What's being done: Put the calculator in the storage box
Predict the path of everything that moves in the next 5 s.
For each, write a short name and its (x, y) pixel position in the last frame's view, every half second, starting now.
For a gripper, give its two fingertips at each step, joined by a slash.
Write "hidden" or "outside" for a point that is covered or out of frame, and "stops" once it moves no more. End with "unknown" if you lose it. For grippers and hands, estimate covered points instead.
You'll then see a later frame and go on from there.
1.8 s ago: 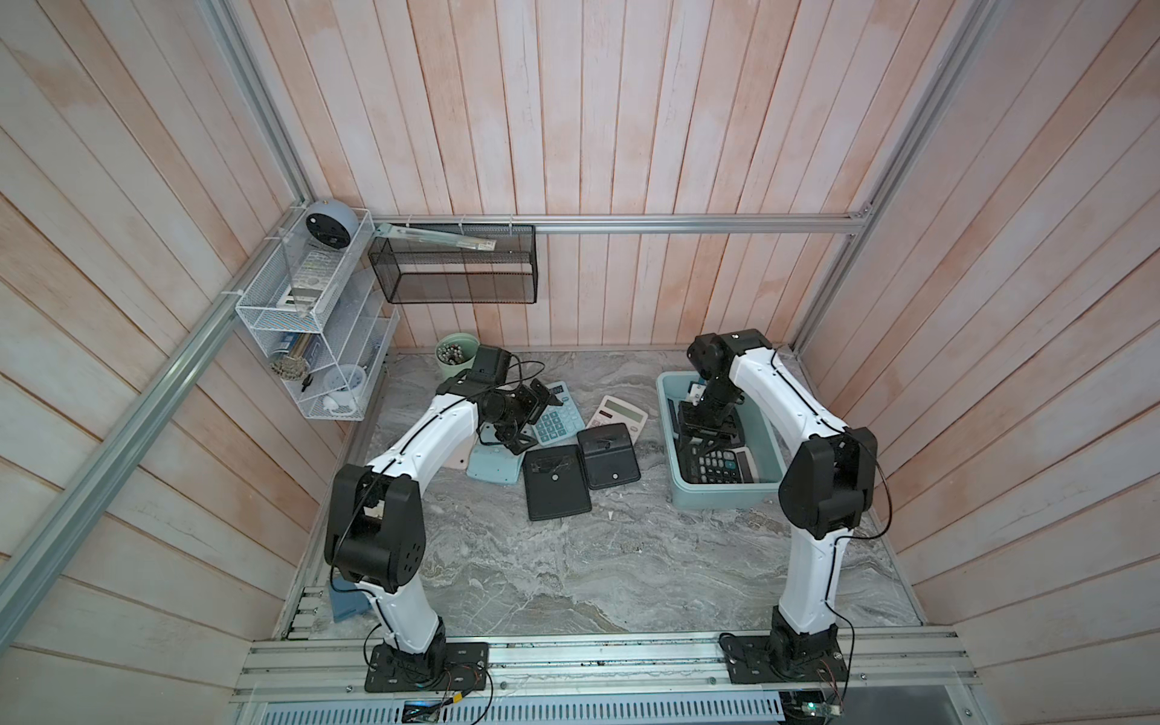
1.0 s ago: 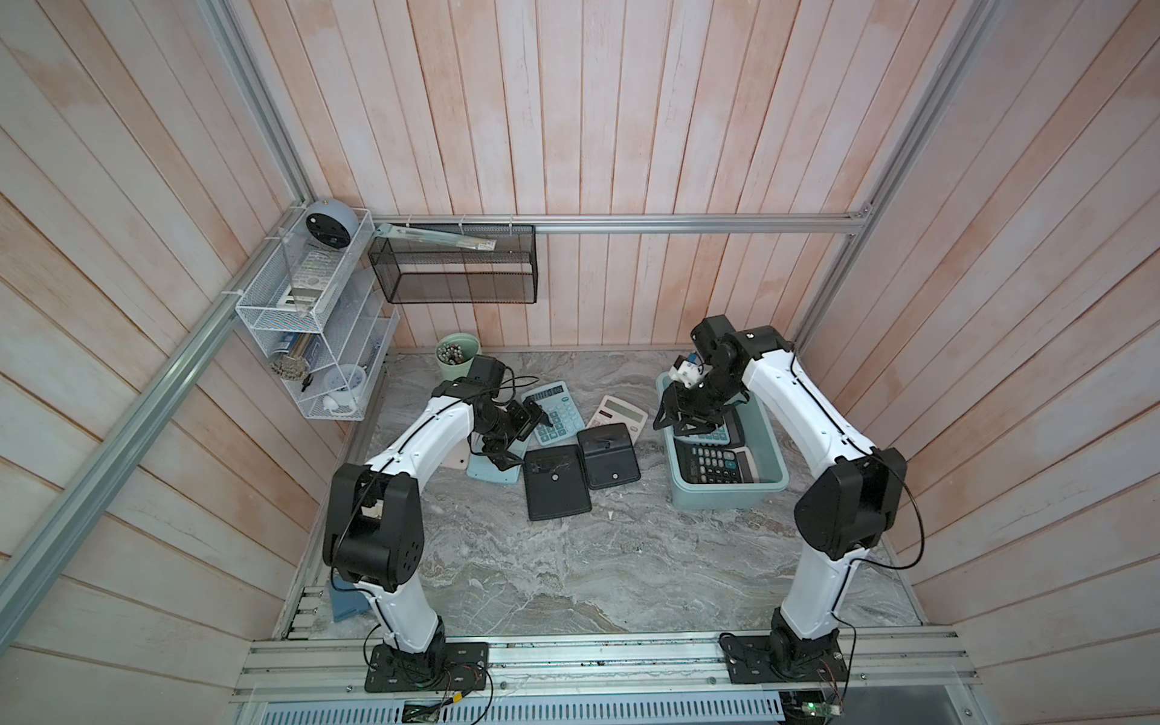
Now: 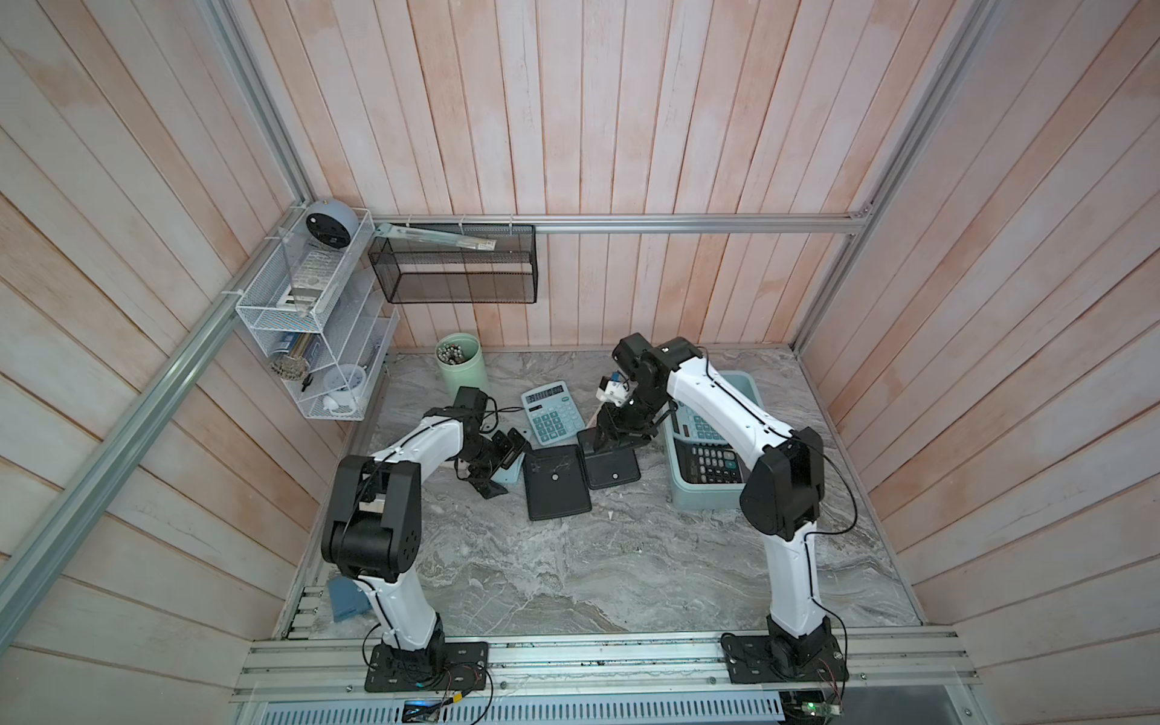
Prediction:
large black calculator: (556, 482) (563, 480) (570, 476) (573, 475) (576, 471) (580, 462) stops
smaller black calculator: (607, 455) (614, 455) (621, 454) (623, 453) (629, 453) stops
robot's left gripper: (507, 490)/(534, 455) (532, 494)/(553, 458) (543, 485)/(557, 449) (532, 488)/(552, 454) (549, 478)/(562, 443) (551, 461)/(559, 427) (555, 449)/(561, 419) (560, 447)/(571, 424) (568, 456)/(574, 446) (572, 446)/(577, 439) (560, 447)/(570, 433)
robot's right gripper: (595, 450)/(614, 452) (582, 477)/(600, 481) (577, 481)/(594, 486) (588, 476)/(606, 480) (582, 474)/(600, 479) (576, 464)/(590, 472) (579, 451)/(591, 461) (575, 443)/(586, 453) (573, 446)/(583, 456) (595, 426)/(607, 437) (603, 417)/(615, 427)

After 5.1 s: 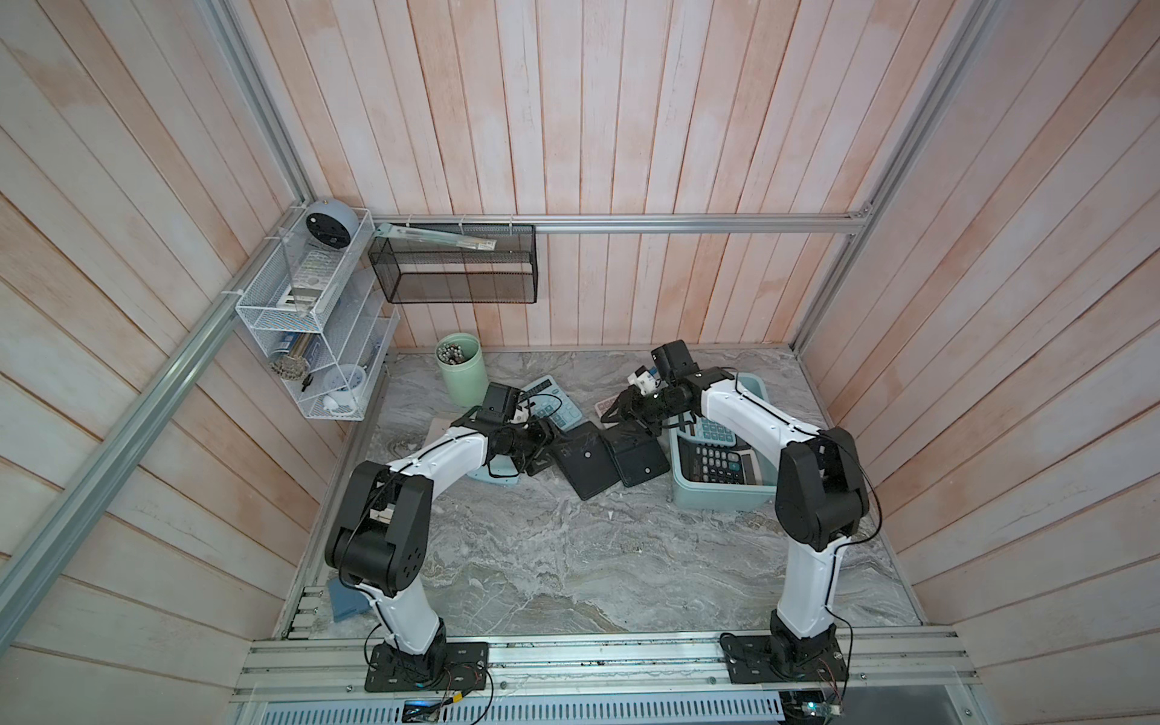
large black calculator: (584, 460) (585, 460) (589, 456) (592, 451) (590, 452) (588, 453) (586, 455) (569, 453) (555, 436) (566, 405) (563, 401)
robot's left gripper: (556, 460)/(571, 440) (557, 476)/(575, 450) (569, 455)/(576, 429) (580, 433)/(587, 410) (556, 464)/(571, 436) (566, 467)/(580, 440) (572, 449)/(576, 438) (561, 445)/(565, 440) (550, 406)/(557, 405) (568, 410)/(575, 413) (582, 403)/(585, 407)
robot's right gripper: (601, 420)/(614, 431) (590, 436)/(606, 443) (597, 427)/(611, 436) (594, 426)/(605, 436) (601, 405)/(615, 415) (585, 426)/(599, 435) (579, 431)/(590, 443) (578, 417)/(590, 431) (622, 361)/(634, 381) (645, 335)/(654, 356) (613, 344)/(626, 360)

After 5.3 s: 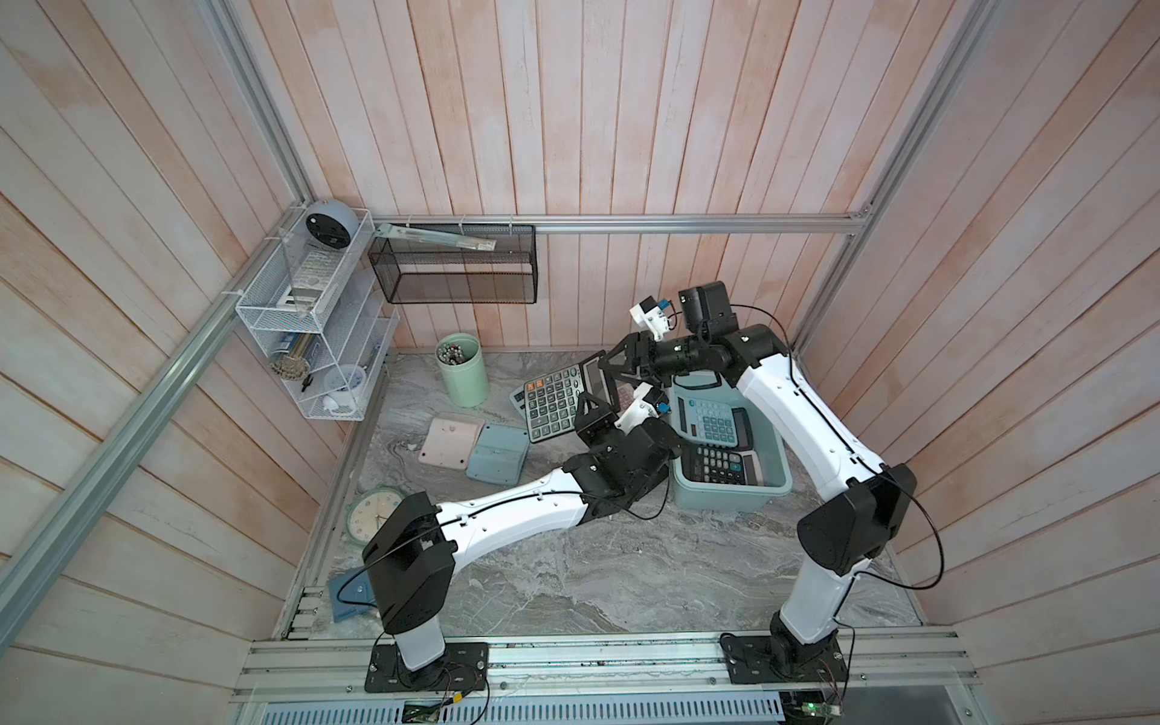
large black calculator: (569, 399) (569, 404) (626, 391) (698, 388) (720, 388) (721, 392) (724, 408) (719, 411) (721, 417) stops
robot's left gripper: (585, 395)/(588, 399) (583, 402)/(586, 406) (577, 386)/(614, 417) (527, 398)/(576, 410) (524, 407)/(574, 412) (522, 407)/(571, 411) (523, 410)/(572, 414) (521, 418)/(570, 422) (519, 421)/(568, 423) (474, 438)/(521, 429) (444, 452)/(485, 432)
robot's right gripper: (599, 364)/(613, 375) (595, 382)/(599, 385) (620, 377)/(624, 381) (738, 372)/(743, 377) (756, 381)/(762, 385) (747, 372)/(753, 376) (755, 398)/(761, 401) (745, 389)/(751, 393) (750, 372)/(766, 380) (698, 366)/(713, 374) (587, 409)/(602, 415)

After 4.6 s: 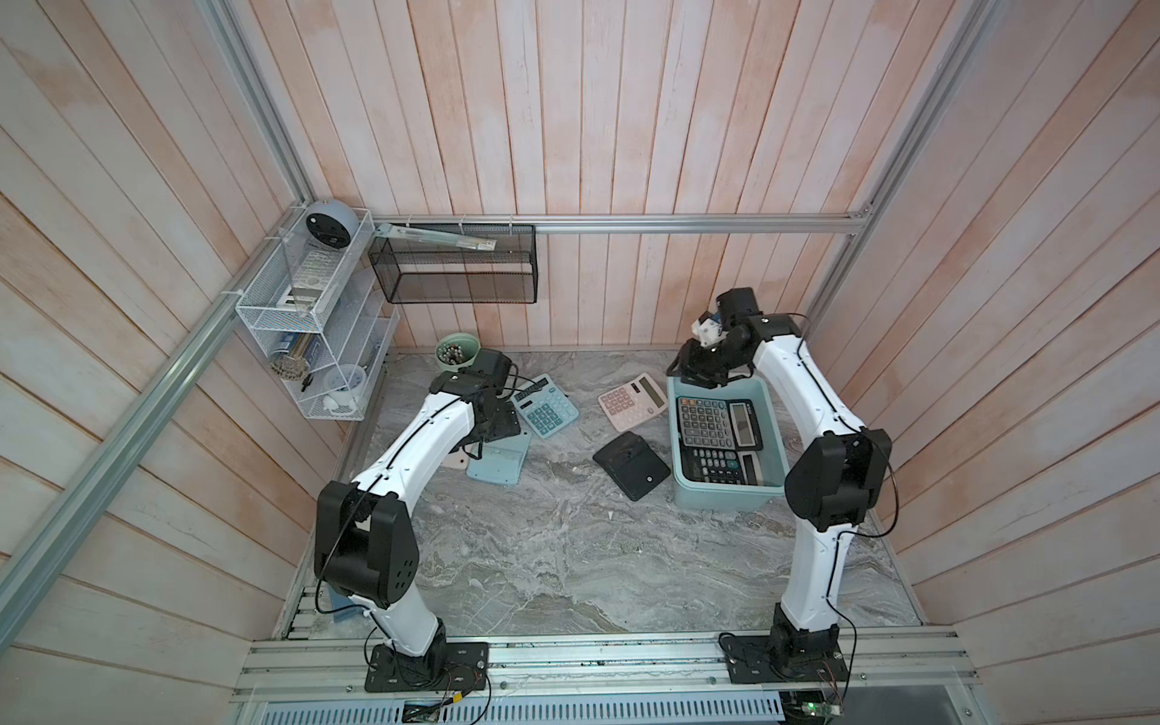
light blue calculator: (497, 457) (497, 457) (498, 455) (503, 453) (507, 453) (510, 453) (511, 454) (513, 457) (523, 455) (543, 443) (545, 448)
robot's left gripper: (460, 441)/(506, 429) (448, 456)/(488, 436) (469, 468)/(505, 445) (467, 472)/(499, 443) (474, 466)/(501, 438) (489, 467)/(505, 444) (487, 467)/(501, 444) (489, 474)/(503, 450) (485, 468)/(503, 440) (472, 438)/(492, 394) (488, 449)/(502, 404)
robot's right gripper: (668, 373)/(683, 380) (578, 412)/(593, 419) (556, 436)/(570, 445) (550, 446)/(563, 456) (535, 449)/(548, 460) (525, 448)/(535, 459) (523, 448)/(531, 458) (518, 448)/(525, 459) (519, 456)/(525, 463) (542, 448)/(552, 446) (551, 473)/(559, 462)

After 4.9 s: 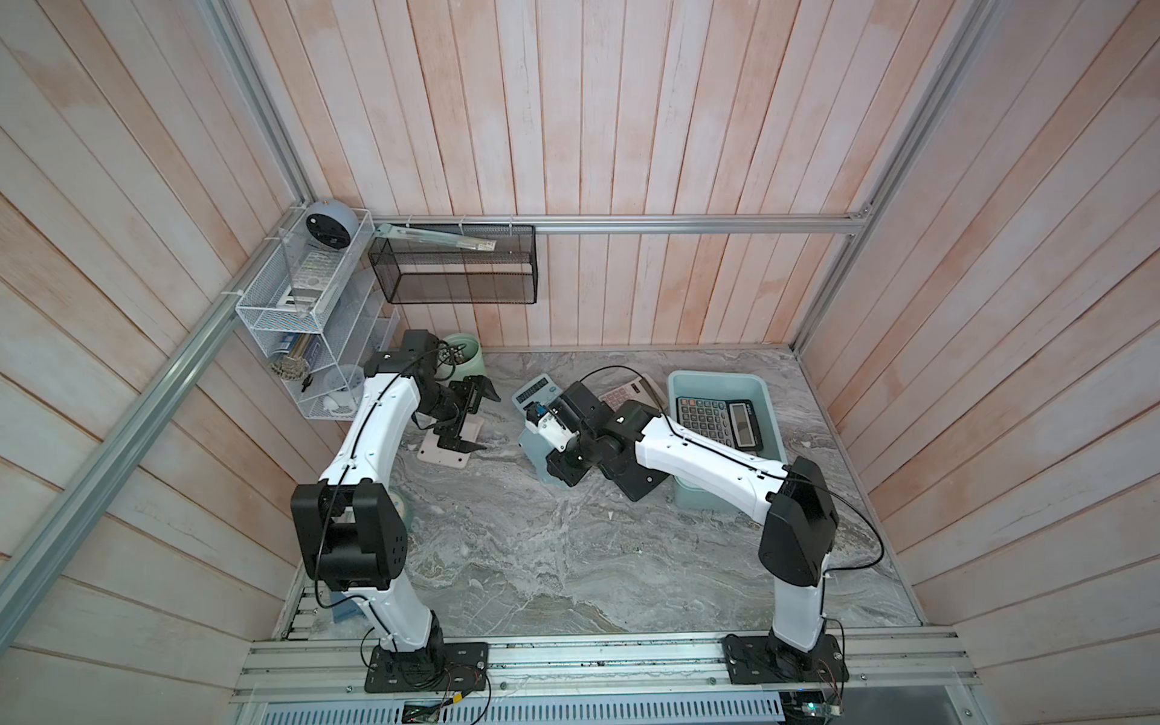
light blue calculator: (546, 448) (541, 451) (536, 453) (534, 450) (527, 435) (556, 423) (581, 416) (592, 407) (628, 408) (705, 428) (739, 451)
robot's left gripper: (485, 447)/(499, 401) (506, 459)/(519, 422) (518, 450)/(521, 443) (514, 445)/(514, 444) (507, 424)/(507, 423) (534, 413)/(534, 413) (566, 412)/(566, 412) (575, 401)/(575, 401) (569, 417)/(582, 382) (546, 425)/(565, 391) (536, 432)/(559, 399)
robot's right gripper: (550, 471)/(559, 461) (547, 474)/(554, 460) (541, 473)/(548, 458) (545, 471)/(564, 441) (601, 408)/(630, 406) (613, 388)/(629, 404) (613, 396)/(630, 414) (613, 400)/(620, 412) (626, 408)/(629, 412) (756, 409)/(761, 413) (761, 443)/(767, 446)

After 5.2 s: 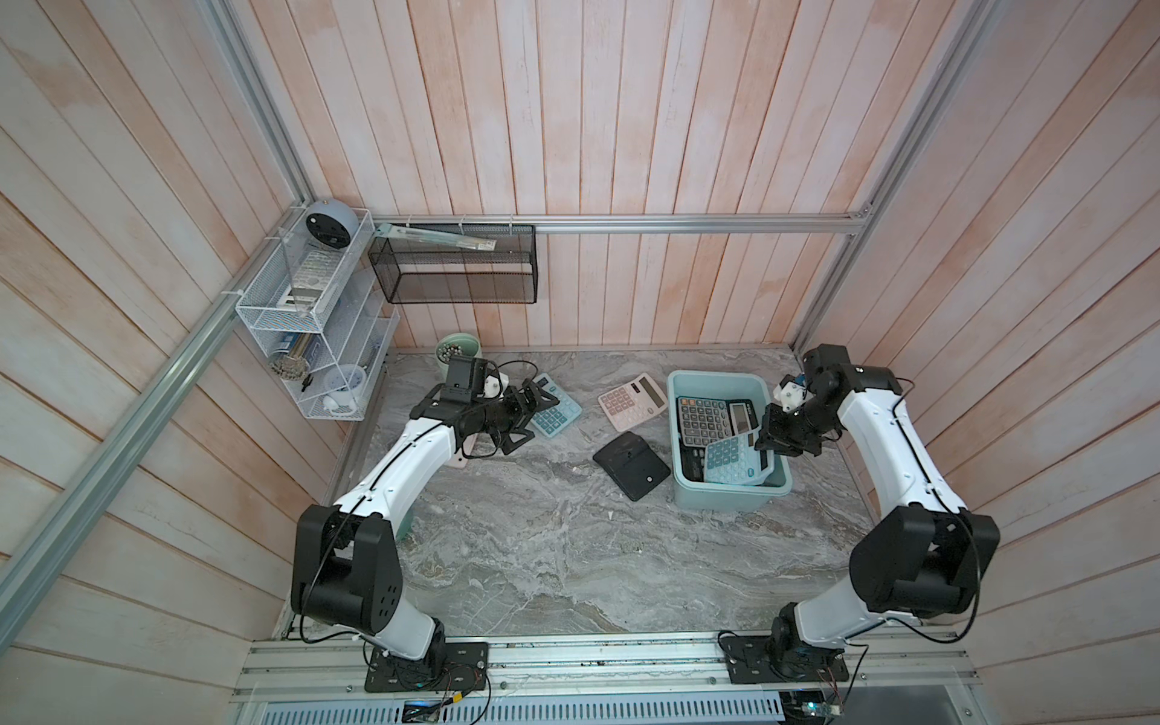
smaller black calculator: (633, 466) (633, 466) (633, 466) (633, 466) (633, 466) (633, 466) (631, 469) (624, 483) (611, 490) (598, 498) (594, 502)
robot's left gripper: (534, 434)/(558, 401) (533, 434)/(558, 401) (528, 435)/(554, 403) (512, 454)/(538, 419) (513, 467)/(535, 431) (522, 479)/(546, 444) (530, 482)/(553, 448) (534, 483)/(556, 448) (546, 497)/(566, 461) (553, 495)/(564, 463) (544, 512)/(561, 477)
robot's right gripper: (757, 447)/(763, 450) (746, 451)/(752, 453) (757, 452)/(779, 457) (691, 417)/(714, 419) (617, 426)/(640, 426) (607, 419)/(637, 418) (621, 446)/(651, 445) (610, 459)/(641, 464) (603, 465)/(633, 474) (587, 472)/(616, 483) (586, 473)/(615, 484)

